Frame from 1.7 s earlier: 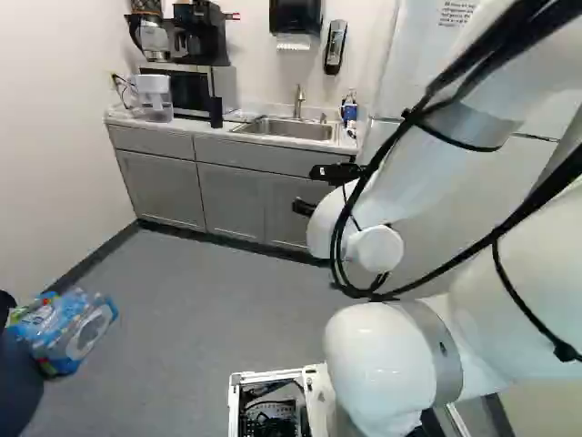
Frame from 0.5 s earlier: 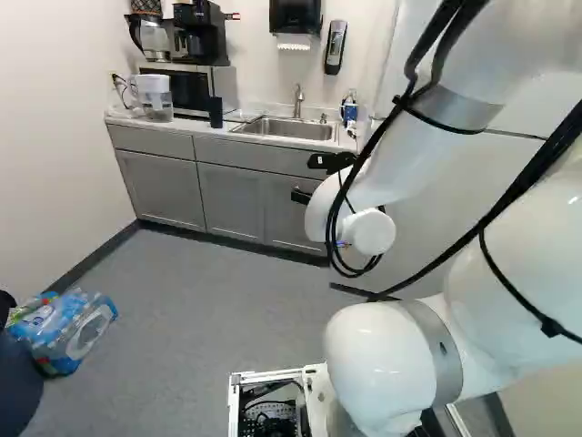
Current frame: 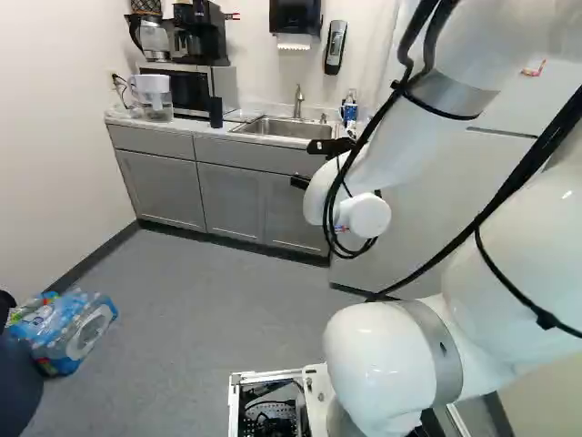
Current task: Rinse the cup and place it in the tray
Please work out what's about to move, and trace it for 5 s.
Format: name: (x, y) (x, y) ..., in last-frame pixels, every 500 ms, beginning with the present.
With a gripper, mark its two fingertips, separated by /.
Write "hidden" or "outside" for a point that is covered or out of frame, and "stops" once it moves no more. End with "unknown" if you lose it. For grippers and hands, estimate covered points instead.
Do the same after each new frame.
black two-finger gripper: (300, 185)/(348, 194) (300, 174)/(348, 183) (299, 164)/(347, 172) (299, 156)/(347, 164) (299, 147)/(347, 156) (299, 139)/(347, 147) (299, 131)/(347, 138) (299, 123)/(347, 130) (299, 114)/(347, 121) (299, 106)/(347, 113) (299, 100)/(347, 107)

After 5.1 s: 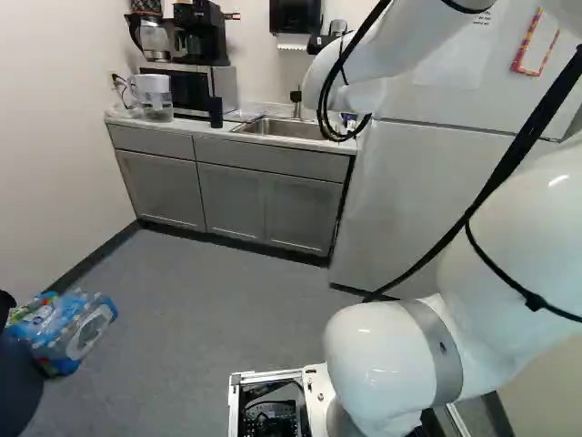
dark blue cup: (216, 112) (215, 113) (213, 114) (210, 116) (214, 119) (227, 121) (243, 124) (249, 128) (250, 131) (252, 135) (253, 139)

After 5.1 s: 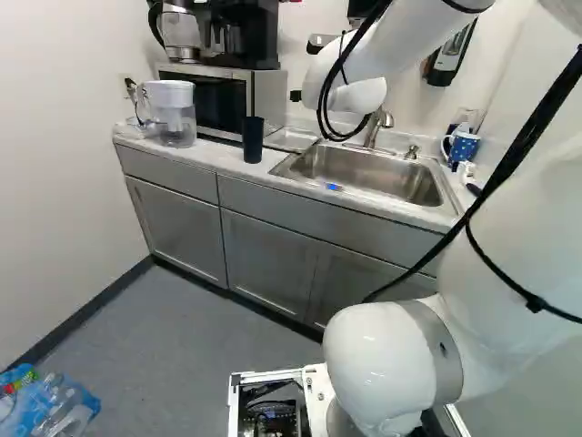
black two-finger gripper: (299, 100)/(347, 107) (299, 100)/(347, 107) (308, 98)/(355, 106) (319, 98)/(363, 105) (329, 97)/(370, 104) (336, 98)/(375, 104) (340, 100)/(378, 107) stops

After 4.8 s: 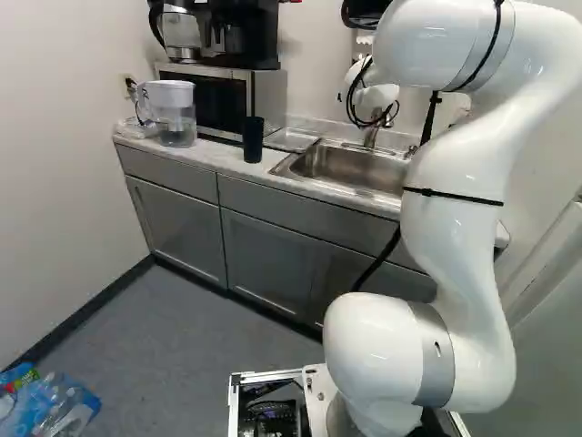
black two-finger gripper: (343, 98)/(379, 105) (342, 97)/(379, 103) (342, 95)/(379, 102) (339, 96)/(377, 103) (333, 105)/(372, 111) (328, 119)/(368, 125) (332, 139)/(371, 146) (344, 154)/(386, 161) (354, 163)/(397, 169) (355, 164)/(398, 169) (344, 161)/(387, 167)

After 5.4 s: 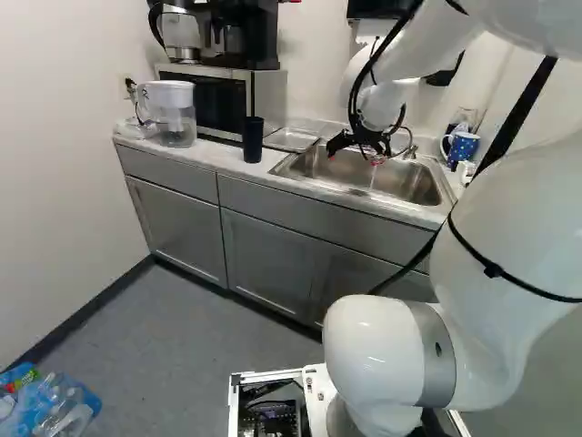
black two-finger gripper: (331, 158)/(374, 165) (316, 159)/(359, 162) (303, 159)/(346, 162) (288, 160)/(332, 160) (274, 159)/(317, 159) (260, 153)/(302, 155) (252, 145)/(294, 150) (247, 136)/(289, 144) (240, 130)/(280, 139) (234, 125)/(272, 138) (234, 130)/(272, 146)

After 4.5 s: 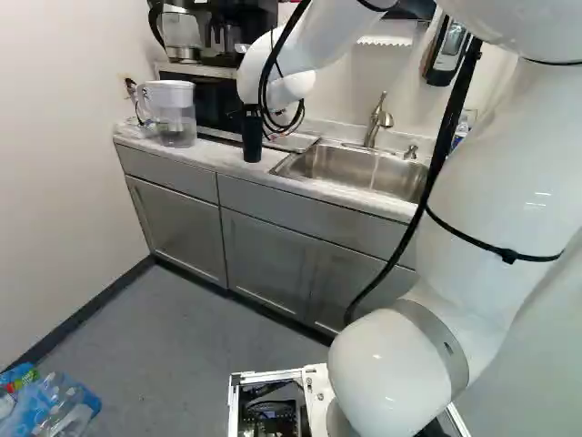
black two-finger gripper: (234, 125)/(272, 138) (234, 130)/(272, 146) (233, 136)/(272, 151) (233, 140)/(271, 154) (232, 140)/(271, 151) (232, 139)/(271, 149) (233, 138)/(271, 147) (235, 137)/(268, 145) (239, 137)/(262, 143) (241, 135)/(262, 140) (249, 128)/(270, 133)

